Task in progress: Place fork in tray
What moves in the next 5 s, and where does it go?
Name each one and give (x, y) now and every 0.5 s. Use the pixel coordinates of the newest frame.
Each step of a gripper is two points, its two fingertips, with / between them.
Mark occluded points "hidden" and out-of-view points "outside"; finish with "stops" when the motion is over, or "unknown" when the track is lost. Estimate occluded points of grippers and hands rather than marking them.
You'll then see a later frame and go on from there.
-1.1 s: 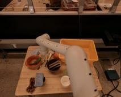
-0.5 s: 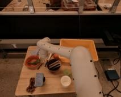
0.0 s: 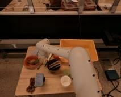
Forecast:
metal fork: (41, 64) (41, 64) (41, 65) (41, 65) (41, 66) (42, 61) (46, 53) (54, 47) (64, 47) (70, 50) (75, 52)
red bowl: (32, 62) (31, 62) (30, 62) (29, 62) stops
green pepper: (34, 62) (33, 62) (32, 62) stops
robot's right gripper: (45, 63)/(39, 61) (45, 64)/(39, 62) (45, 64)/(38, 62) (43, 63)/(42, 63) (42, 63)/(42, 63) (42, 60)/(42, 60) (44, 49)/(43, 49) (55, 44)/(54, 44) (66, 47)/(65, 46) (76, 51)/(73, 48) (77, 55)/(73, 48)

